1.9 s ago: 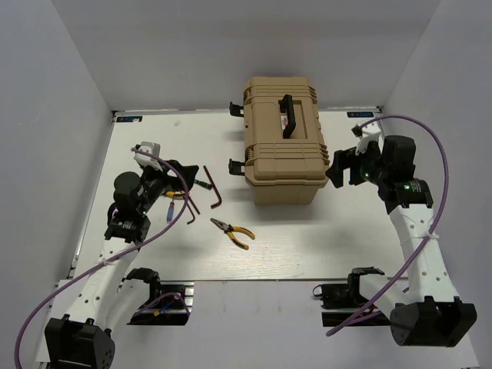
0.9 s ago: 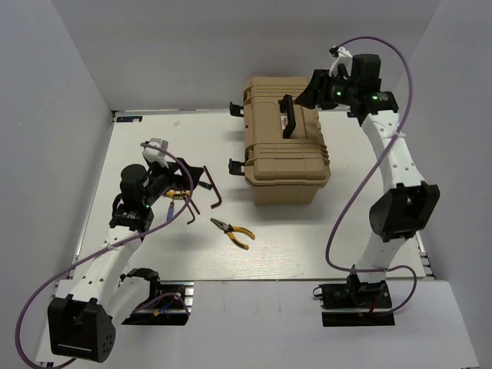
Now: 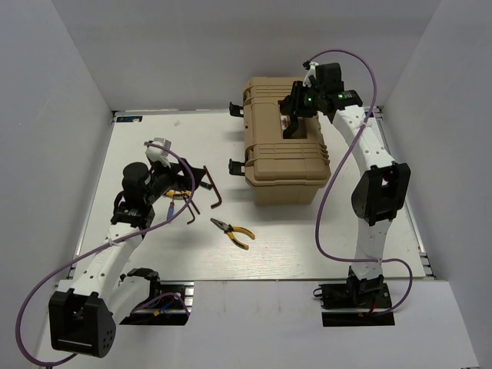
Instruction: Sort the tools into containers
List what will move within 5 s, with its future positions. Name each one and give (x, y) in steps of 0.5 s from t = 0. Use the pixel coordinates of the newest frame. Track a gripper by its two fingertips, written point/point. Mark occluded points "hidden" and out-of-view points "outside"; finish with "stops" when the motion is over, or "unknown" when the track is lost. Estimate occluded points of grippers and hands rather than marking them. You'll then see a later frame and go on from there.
tan toolbox with hinged lid: (284, 141) (287, 142) (293, 143) (298, 141) (303, 139) (307, 139) (312, 140) (321, 140) stops
robot's left gripper: (184, 165)/(205, 170) (190, 167)/(208, 171) (205, 148)/(219, 151) (242, 145)/(257, 147) (256, 156)/(273, 160) (261, 160)/(276, 163) (262, 159)/(274, 161) (262, 158)/(274, 161) (262, 159)/(274, 161) (259, 159)/(271, 161) (259, 160)/(269, 161)
robot's right gripper: (283, 113)/(290, 114) (287, 111)/(293, 112) (305, 103)/(310, 104) (317, 100)/(321, 102) (329, 97)/(333, 99) (331, 96)/(334, 99) (354, 101)/(356, 105) (372, 107)/(373, 111) (378, 107)/(379, 113) (387, 112)/(396, 117) (416, 114)/(429, 116)

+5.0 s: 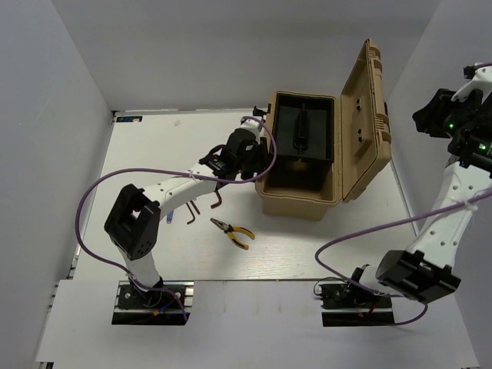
tan toolbox with hinged lid: (321, 141) (318, 142) (316, 142) (315, 143) (312, 141) (308, 134) (304, 131) stops
robot's left gripper: (259, 160)/(269, 161) (254, 158)/(263, 159) (250, 159)/(264, 163) (252, 161)/(261, 164) (251, 163)/(260, 164) (246, 165)/(255, 164) (240, 162)/(258, 158) (235, 149)/(260, 149) (200, 156)/(207, 155) (200, 172)/(213, 171) (198, 177)/(209, 175)
robot's right gripper: (416, 114)/(429, 116) (421, 111)/(436, 112) (414, 105)/(431, 107) (410, 105)/(426, 107) (406, 109)/(423, 110) (402, 115)/(419, 116) (399, 120)/(416, 120) (393, 122)/(417, 123) (382, 115)/(382, 115) (418, 89)/(422, 90) (402, 128)/(408, 129)

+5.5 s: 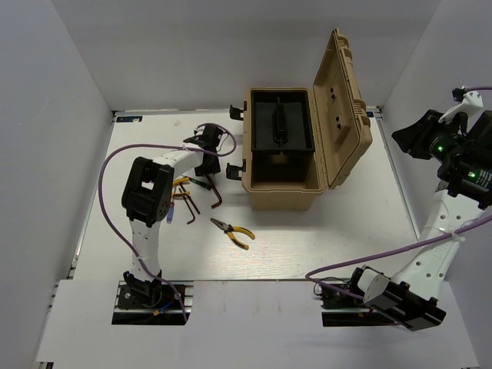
large brown hex key: (214, 188) (213, 186) (214, 179) (214, 175) (212, 172) (211, 171) (209, 149) (222, 127) (248, 135) (262, 150) (267, 163)
robot's left gripper: (203, 175)/(212, 173) (208, 173)/(210, 172) (210, 161)/(212, 161) (209, 154)/(210, 154) (208, 152)/(209, 151) (207, 151)/(208, 151) (202, 130)/(204, 130) (215, 104)/(216, 104) (245, 113)/(246, 113) (264, 132)/(266, 132) (256, 129)/(275, 128)
robot's right gripper: (395, 133)/(401, 134) (391, 135)/(397, 136) (390, 136)/(396, 137) (390, 136)/(397, 137) (390, 136)/(396, 137) (388, 139)/(395, 139) (387, 140)/(394, 141) (388, 139)/(394, 140) (388, 139)/(394, 140) (387, 139)/(395, 140) (383, 139)/(395, 140)

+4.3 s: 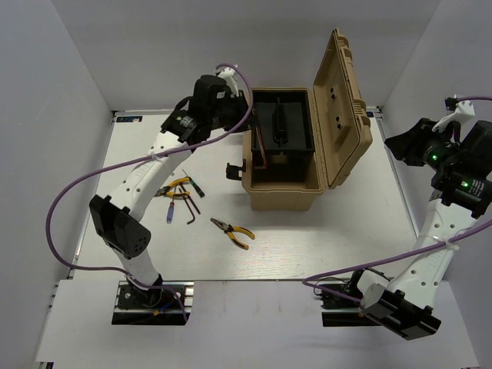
large brown hex key: (260, 144) (265, 157) (270, 171) (272, 177) stops
medium brown hex key: (189, 198) (189, 198) (189, 198) (189, 198) (189, 198) (189, 198) (189, 198) (189, 198) (192, 199) (196, 199) (203, 196)
robot's left gripper: (257, 123)/(258, 122) (260, 137)/(273, 136) (231, 129)/(257, 130) (159, 171)/(189, 167) (158, 197)/(164, 196) (140, 206)/(163, 199) (139, 204)/(162, 197) (141, 203)/(163, 196) (141, 203)/(163, 197) (144, 202)/(166, 197) (171, 222)/(189, 215)
robot's right gripper: (388, 139)/(394, 140) (384, 139)/(396, 140) (386, 113)/(396, 113) (339, 72)/(345, 67) (225, 156)/(225, 156) (203, 203)/(206, 198) (193, 206)/(197, 201) (192, 206)/(195, 202) (195, 202)/(196, 201) (208, 206)/(208, 206) (212, 201)/(212, 201)

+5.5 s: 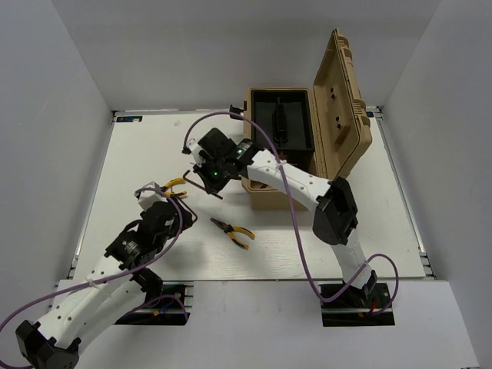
medium brown hex key: (201, 186) (238, 149) (276, 160) (278, 171) (281, 178) (279, 186) stops
small brown hex key: (188, 208) hidden hidden hidden (188, 208) (188, 208) (188, 207) (193, 208) (200, 204) (203, 181) (236, 140)
green and black screwdriver: hidden (212, 162) (212, 157) (212, 151) (211, 146) (208, 142) (204, 137) (199, 134) (195, 132) (191, 130) hidden
robot's left gripper: (174, 222)/(190, 214) (180, 222)/(196, 214) (187, 224)/(203, 215) (185, 219)/(202, 209) (181, 217)/(199, 206) (182, 210)/(197, 202) (186, 204)/(189, 203) (192, 206)/(192, 206) (201, 199)/(201, 199) (203, 175)/(203, 174) (239, 133)/(240, 133)
robot's right gripper: (209, 190)/(209, 190) (249, 156)/(249, 156) (285, 165)/(285, 165) (289, 172)/(289, 172) (289, 176)/(290, 170) (279, 175)/(279, 175) (277, 180)/(277, 180) (277, 178)/(277, 178) (278, 179)/(278, 179) (279, 178)/(279, 178) (289, 168)/(289, 168)

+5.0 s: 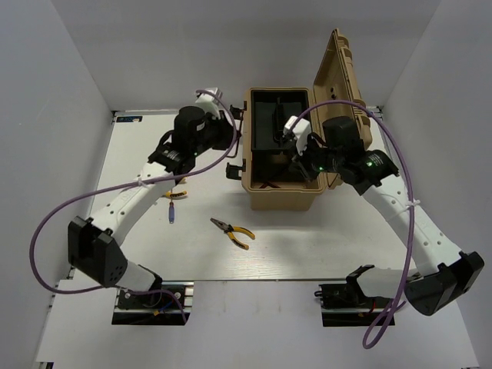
small brown hex key: (236, 140) hidden hidden (280, 184) stops
green and black screwdriver: hidden hidden (180, 129) (178, 129) hidden hidden (178, 129) (178, 129) (183, 128) (204, 120) (229, 109)
robot's left gripper: (239, 133)/(240, 133) (271, 143)/(272, 143) (272, 155)/(280, 156) (262, 144)/(268, 145) (191, 130)/(206, 127) (184, 113)/(200, 111) (170, 125)/(185, 122) (174, 130)/(187, 127) (180, 129)/(182, 129) (178, 121)/(181, 120) (210, 84)/(213, 84)
robot's right gripper: (289, 168)/(289, 168) (297, 163)/(297, 163) (299, 163)/(299, 163) (292, 166)/(292, 166) (269, 159)/(275, 152) (268, 161)/(275, 154) (268, 171)/(274, 164) (268, 172)/(274, 165) (267, 174)/(274, 167) (274, 167)/(274, 167) (291, 161)/(291, 161)

